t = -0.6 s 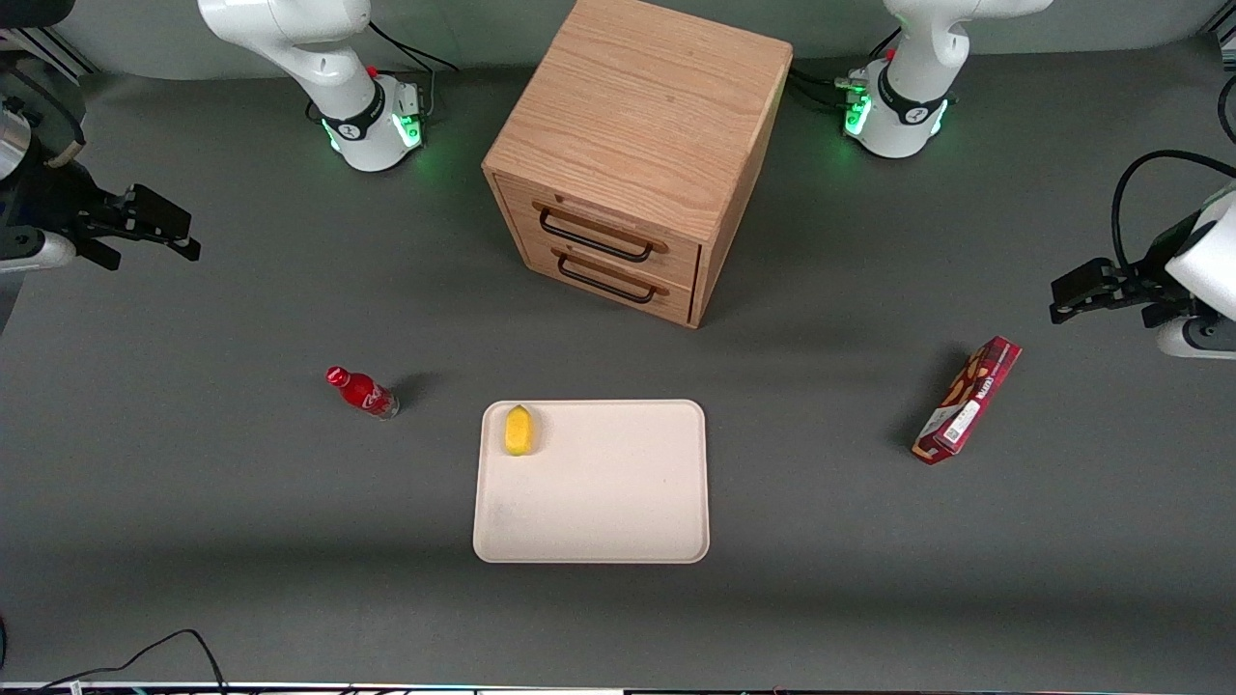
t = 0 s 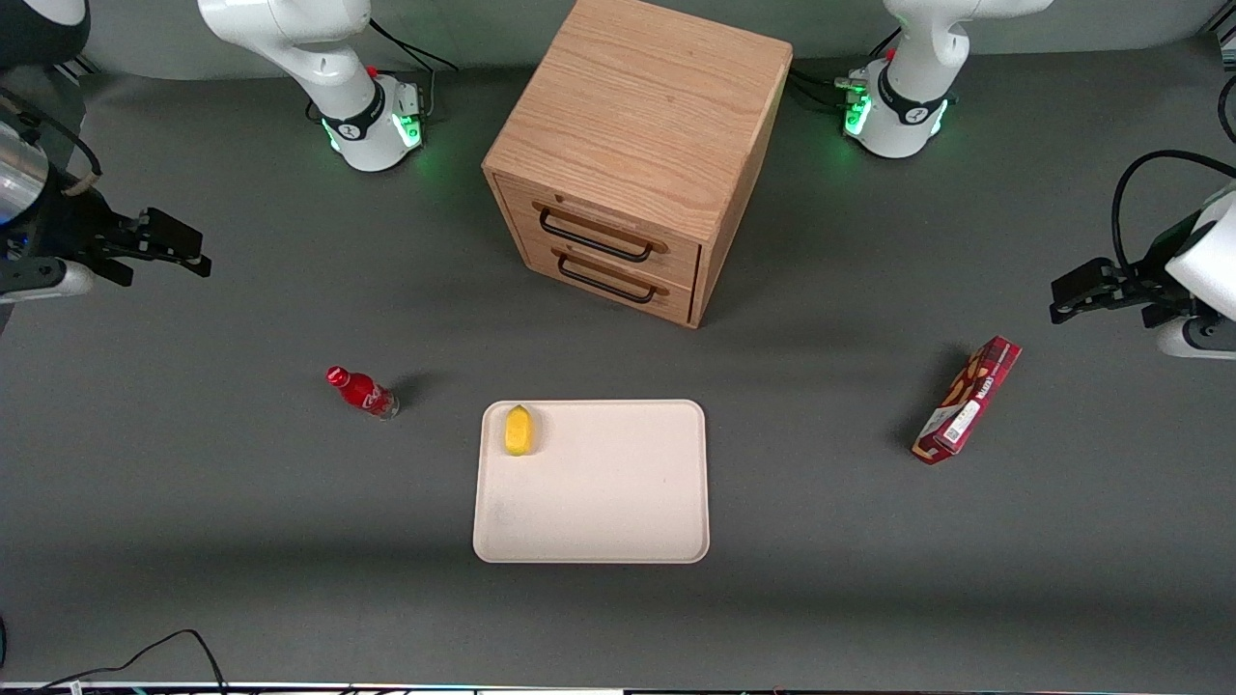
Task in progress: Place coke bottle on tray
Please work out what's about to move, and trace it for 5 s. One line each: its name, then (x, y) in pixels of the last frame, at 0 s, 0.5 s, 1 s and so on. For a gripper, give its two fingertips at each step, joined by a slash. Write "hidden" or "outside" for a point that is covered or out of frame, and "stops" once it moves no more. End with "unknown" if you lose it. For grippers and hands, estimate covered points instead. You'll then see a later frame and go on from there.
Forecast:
red coke bottle: (363, 394) (363, 394) (363, 393) (360, 389) (357, 384) (301, 367) (249, 352) (371, 430) (493, 509) stops
left gripper: (209, 272)/(210, 261) (292, 333)/(297, 313) (356, 379)/(363, 356) (347, 375)/(354, 358) (338, 371)/(344, 361) (276, 359)/(281, 346) (218, 350)/(222, 333) (354, 430)/(359, 415) (490, 511)/(496, 497) (496, 514)/(506, 495) (450, 479)/(460, 458)

